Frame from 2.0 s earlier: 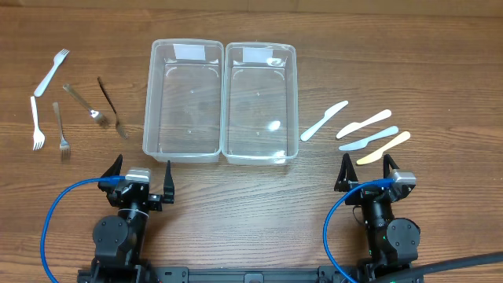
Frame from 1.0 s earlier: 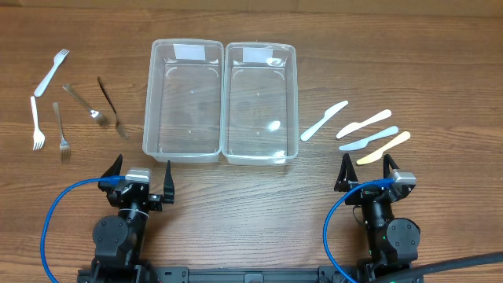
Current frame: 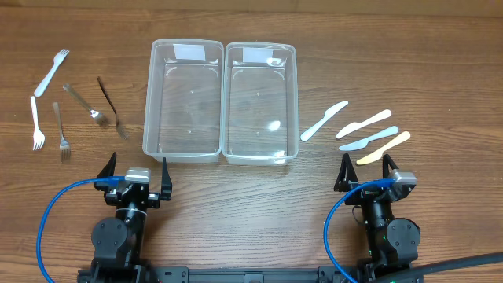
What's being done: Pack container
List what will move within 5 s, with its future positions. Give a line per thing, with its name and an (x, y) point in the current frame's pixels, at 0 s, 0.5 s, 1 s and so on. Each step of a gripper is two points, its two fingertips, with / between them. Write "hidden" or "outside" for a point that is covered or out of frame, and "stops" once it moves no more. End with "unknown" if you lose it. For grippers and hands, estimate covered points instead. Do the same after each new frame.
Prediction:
robot's left gripper: (117, 154)/(162, 159) (106, 156)/(153, 156) (102, 143)/(151, 142) (100, 137)/(150, 136) (94, 136)/(144, 133) stops
robot's right gripper: (346, 156)/(383, 157) (385, 137)/(428, 151) (398, 114)/(441, 139) (432, 133)/(453, 174) (405, 137)/(423, 172) (386, 163)/(404, 196) (378, 176)/(395, 209) (373, 182)/(391, 214) (375, 186)/(390, 214) (381, 191)/(388, 204) (382, 193)/(387, 201)

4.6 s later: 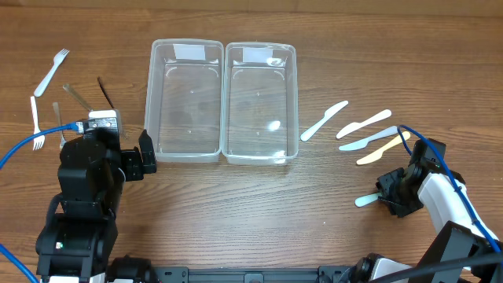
mint green plastic knife: (386, 193) (386, 193) (385, 193) (385, 193) (388, 182) (367, 128) (306, 101) (269, 115) (256, 124) stops
robot's right gripper: (381, 192)/(388, 204) (382, 192)/(387, 199) (383, 191)/(386, 196) (384, 191)/(385, 194) (390, 183)/(391, 184) (384, 107)/(385, 107) (285, 116)/(285, 116) (267, 115)/(272, 114) (277, 88)/(297, 88) (415, 68)/(439, 97) (387, 117)/(408, 143)

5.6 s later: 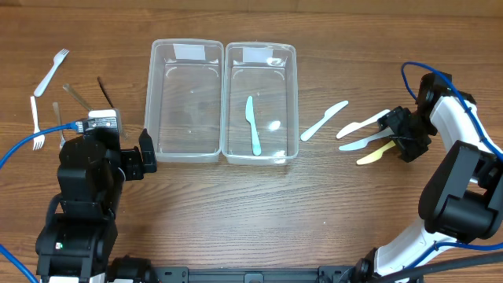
yellow plastic knife: (384, 149) (384, 149) (385, 151) (388, 153) (372, 137) (346, 109) (305, 102) (268, 119) (267, 127) stops
robot's right gripper: (382, 131)/(400, 156) (380, 141)/(396, 165) (387, 149)/(392, 158) (389, 152)/(390, 155) (389, 152)/(390, 154) (396, 114)/(398, 116) (284, 103)/(287, 104) (261, 118)/(267, 118) (288, 43)/(314, 48) (405, 79)/(422, 102) (382, 120)/(395, 141)

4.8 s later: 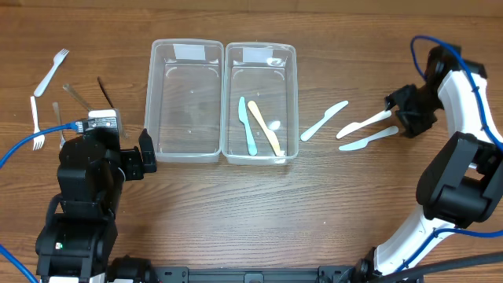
grey-blue plastic knife: (368, 139) (368, 139) (368, 139) (369, 140) (372, 147) (373, 146) (364, 133) (299, 79) (265, 100) stops
robot's right gripper: (388, 109)/(403, 131) (377, 129)/(390, 150) (377, 129)/(391, 150) (379, 136)/(388, 149) (382, 141)/(385, 144) (383, 141)/(385, 144) (387, 126)/(389, 129) (306, 60)/(309, 61) (265, 96)/(265, 96) (327, 44)/(354, 55) (382, 68)/(402, 92)

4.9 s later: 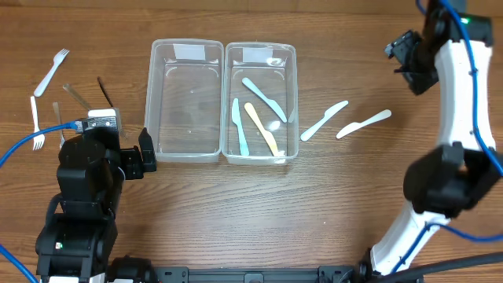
white plastic knife: (363, 124) (363, 124) (363, 124) (363, 124) (363, 124) (364, 124) (369, 122) (308, 86) (272, 127) (267, 125) (263, 124)
robot's right gripper: (389, 60)/(409, 85) (375, 87)/(393, 110) (376, 102)/(393, 124) (374, 105)/(388, 123) (378, 110)/(384, 118) (379, 112)/(383, 117) (385, 105)/(390, 109) (314, 52)/(320, 54) (272, 99)/(278, 100) (267, 89)/(281, 90) (372, 44)/(384, 57)

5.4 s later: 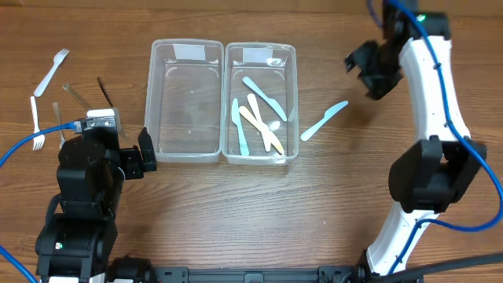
light blue plastic knife: (325, 120) (325, 120) (325, 120) (325, 120) (325, 120) (325, 120) (324, 120) (325, 122) (325, 122) (305, 114) (280, 105)
robot's right gripper: (347, 75)/(365, 96) (333, 94)/(350, 114) (343, 97)/(357, 114) (347, 66)/(364, 86) (330, 92)/(346, 109) (328, 101)/(345, 118) (334, 107)/(343, 116) (337, 108)/(341, 114) (337, 108)/(341, 112) (346, 84)/(351, 88) (289, 49)/(295, 51)

